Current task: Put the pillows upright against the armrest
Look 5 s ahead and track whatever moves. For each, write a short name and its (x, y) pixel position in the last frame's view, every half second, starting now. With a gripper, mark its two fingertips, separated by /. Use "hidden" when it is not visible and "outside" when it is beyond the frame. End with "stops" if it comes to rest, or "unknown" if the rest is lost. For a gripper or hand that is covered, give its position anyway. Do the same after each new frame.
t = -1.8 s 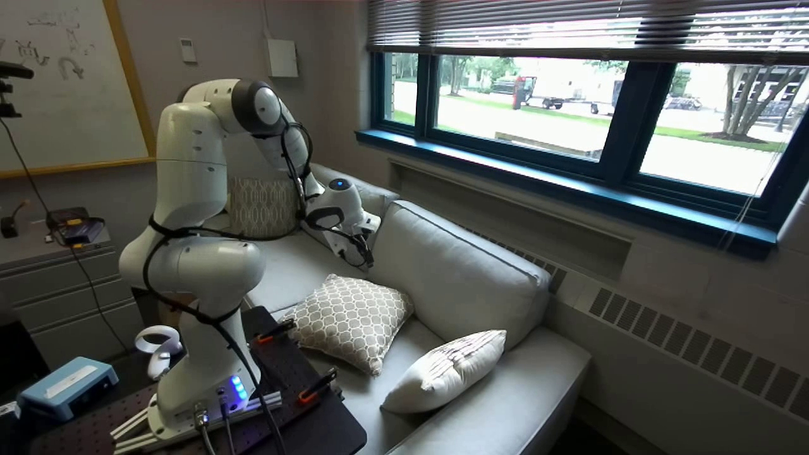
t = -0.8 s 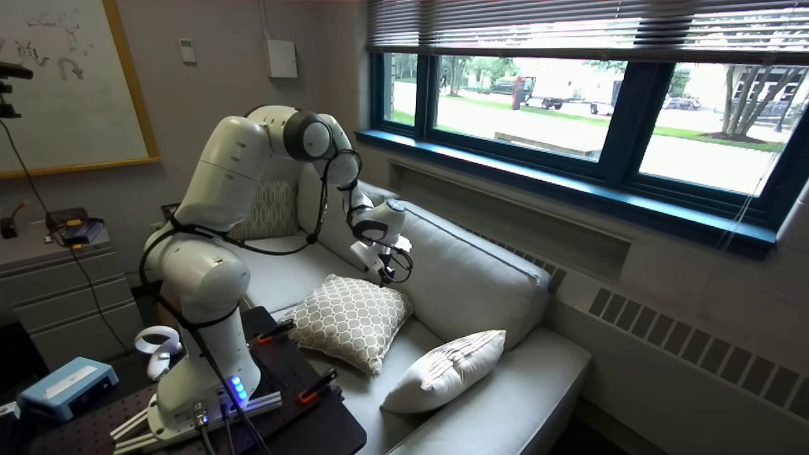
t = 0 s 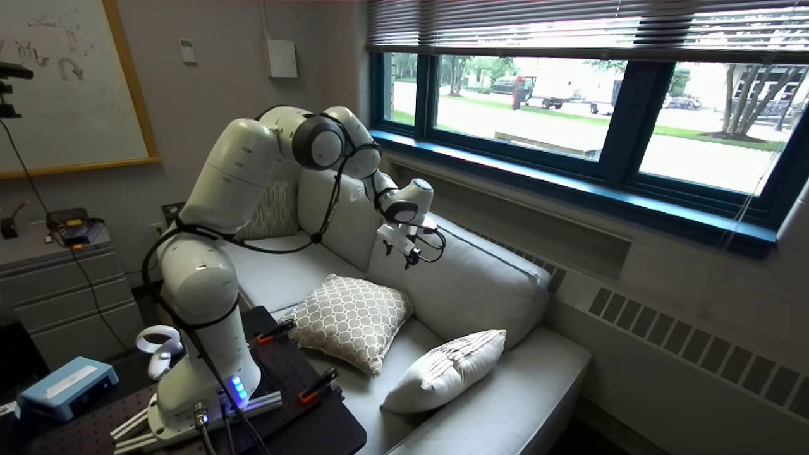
gripper: (406, 269)/(389, 256) (405, 284)/(390, 268) (413, 312)/(402, 294) (415, 323)/(408, 305) (401, 326)/(393, 307) (382, 331)/(373, 313) (364, 330)/(354, 312) (346, 325)/(337, 308) (351, 328)/(343, 316) (394, 328)/(378, 315) (410, 333)/(395, 319)

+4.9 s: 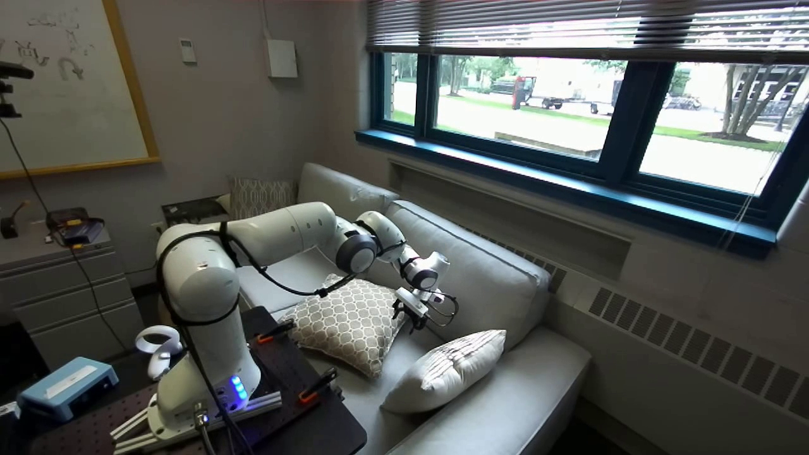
beige lattice-patterned pillow: (348, 322) (348, 322) (348, 322) (348, 322) (346, 322) (344, 321) (342, 319) (337, 315) (337, 311) (337, 307) (362, 308)
gripper: (411, 333)/(395, 319) (404, 339)/(390, 323) (394, 353)/(384, 333) (392, 348)/(384, 327) (382, 341)/(373, 321) (371, 339)/(360, 320) (363, 335)/(356, 324) (366, 326)/(365, 324) (364, 316)/(364, 315) (358, 303)/(358, 303) (367, 277)/(367, 277)

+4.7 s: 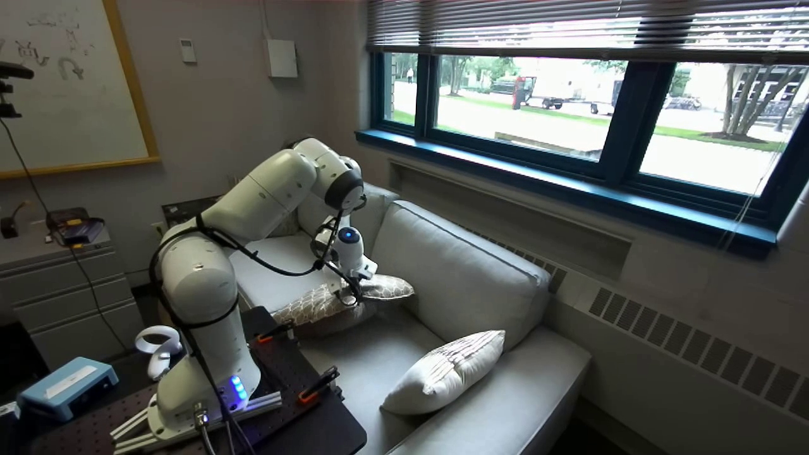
beige lattice-patterned pillow: (338, 306) (374, 309) (411, 312) (418, 314) (403, 313) (407, 321) (415, 331) (420, 337) stops
gripper: (356, 294)/(356, 294) (377, 273)/(377, 273) (409, 280)/(409, 280) (409, 285)/(409, 285) (393, 283)/(393, 283) (397, 287)/(397, 287) (412, 306)/(412, 306) (420, 312)/(420, 312) (431, 324)/(431, 323) (436, 339)/(430, 326) (444, 340)/(436, 318)

